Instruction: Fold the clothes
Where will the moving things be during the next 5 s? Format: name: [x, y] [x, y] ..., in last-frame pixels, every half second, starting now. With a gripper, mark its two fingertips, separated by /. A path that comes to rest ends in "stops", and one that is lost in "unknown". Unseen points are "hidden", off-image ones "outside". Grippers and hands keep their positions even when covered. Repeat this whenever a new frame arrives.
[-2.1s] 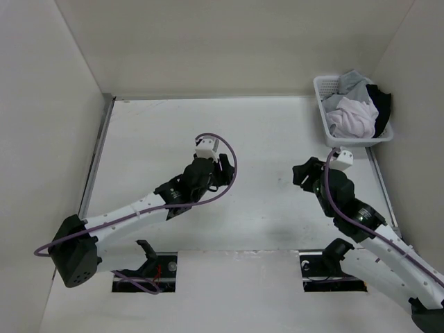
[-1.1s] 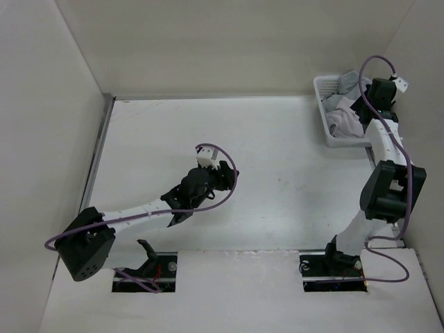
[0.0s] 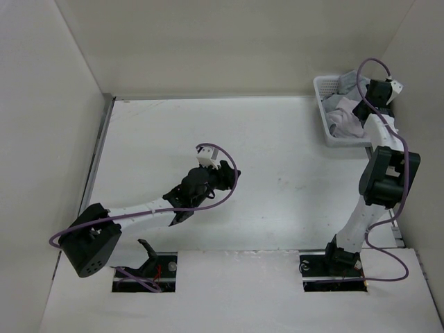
white tank top: [352, 118] [352, 116] [326, 107] [261, 178] [266, 180] [266, 180] [263, 166] [233, 157] [203, 167] [194, 181] [200, 177]
robot's left gripper: [228, 169]/[239, 171] [228, 168]/[239, 170] [220, 162]/[231, 163] [192, 158]/[205, 155] [226, 182]/[239, 184] [232, 184]/[238, 185] [228, 166]/[231, 166] [198, 95]/[200, 94] [173, 122]/[178, 118] [165, 161]/[173, 156] [157, 186]/[165, 180]
robot's right gripper: [361, 112]/[364, 114] [366, 108]/[366, 108] [342, 54]/[342, 54] [263, 181]/[268, 181] [297, 170]/[304, 174] [290, 156]/[295, 159] [291, 149]/[291, 149] [280, 157]/[280, 157] [227, 226]/[236, 223] [226, 215]/[235, 214] [225, 229]/[225, 229]

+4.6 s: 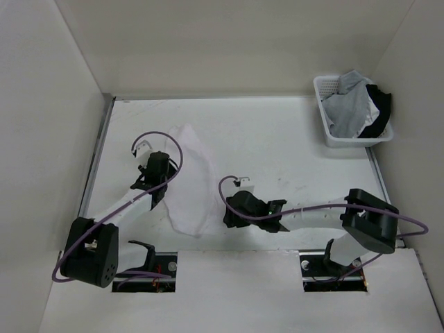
white tank top: [192, 185] [203, 175] [216, 171] [217, 170] [215, 169] [215, 169] [215, 169] [226, 161] [234, 156] [227, 164] [226, 66]
robot's left gripper: [161, 172]/[170, 166] [159, 183]/[167, 178] [174, 183]/[183, 178] [202, 184]/[206, 182] [193, 159]/[201, 156] [178, 197]/[186, 193] [188, 192]/[192, 190] [184, 158]/[186, 158] [127, 106]/[129, 106] [156, 101]/[158, 100] [137, 41]/[139, 39]
robot's right gripper: [224, 220]/[233, 219] [231, 218]/[231, 218] [273, 178]/[273, 178] [273, 178]/[273, 178] [263, 188]/[263, 188] [262, 189]/[262, 189] [262, 191]/[262, 191] [273, 174]/[273, 174] [335, 117]/[335, 117] [289, 87]/[289, 87] [297, 25]/[297, 25]

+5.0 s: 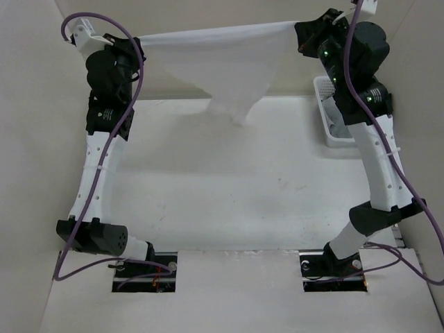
white tank top: [225, 61] [221, 121] [217, 168] [218, 151] [220, 137] [220, 141] [220, 141] [220, 141] [220, 141] [220, 143] [213, 181]
robot's left gripper: [135, 40]/[137, 38] [164, 143]/[166, 142] [161, 190]/[163, 189] [165, 135]/[166, 134] [173, 104]/[176, 101] [174, 142]/[180, 137] [172, 168]/[178, 162] [174, 165]/[176, 162] [174, 163]/[175, 162] [173, 162]/[174, 161] [155, 151]/[156, 150]
robot's right gripper: [299, 23]/[299, 23] [276, 150]/[276, 150] [261, 224]/[261, 224] [278, 146]/[278, 146] [265, 103]/[267, 105] [268, 138]/[268, 138] [265, 164]/[271, 166] [263, 163]/[269, 167] [260, 166]/[263, 167] [261, 165]/[261, 165] [271, 172]/[271, 172]

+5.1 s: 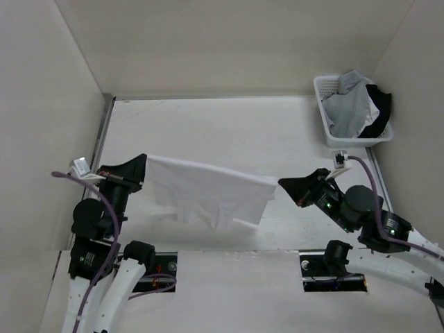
white tank top: [210, 193] [221, 206] [222, 186] [224, 174] [225, 177] [225, 180] [225, 180] [225, 181] [214, 182] [204, 182] [204, 182]
robot's left gripper: [144, 154]/[145, 153] [160, 165]/[161, 164] [172, 138]/[173, 137] [172, 163]/[173, 161] [172, 186]/[173, 185] [184, 180]/[188, 177] [223, 190]/[227, 189] [217, 188]/[220, 187] [187, 170]/[190, 168] [169, 173]/[172, 171] [196, 183]/[203, 180]
robot's right gripper: [278, 179]/[278, 179] [274, 166]/[274, 166] [268, 135]/[268, 135] [273, 162]/[273, 162] [276, 187]/[276, 187] [269, 184]/[278, 188] [267, 180]/[271, 182] [267, 180]/[267, 180] [227, 160]/[227, 160] [185, 177]/[193, 176] [233, 173]/[233, 173]

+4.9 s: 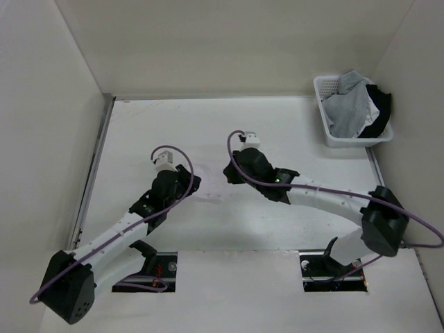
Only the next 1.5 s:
robot's left gripper: [193, 180]/[199, 178] [190, 181]/[202, 178] [145, 180]/[155, 171] [148, 186]/[157, 177]
robot's right gripper: [224, 170]/[224, 170] [263, 168]/[277, 170] [270, 167]/[285, 171] [268, 168]/[284, 172]

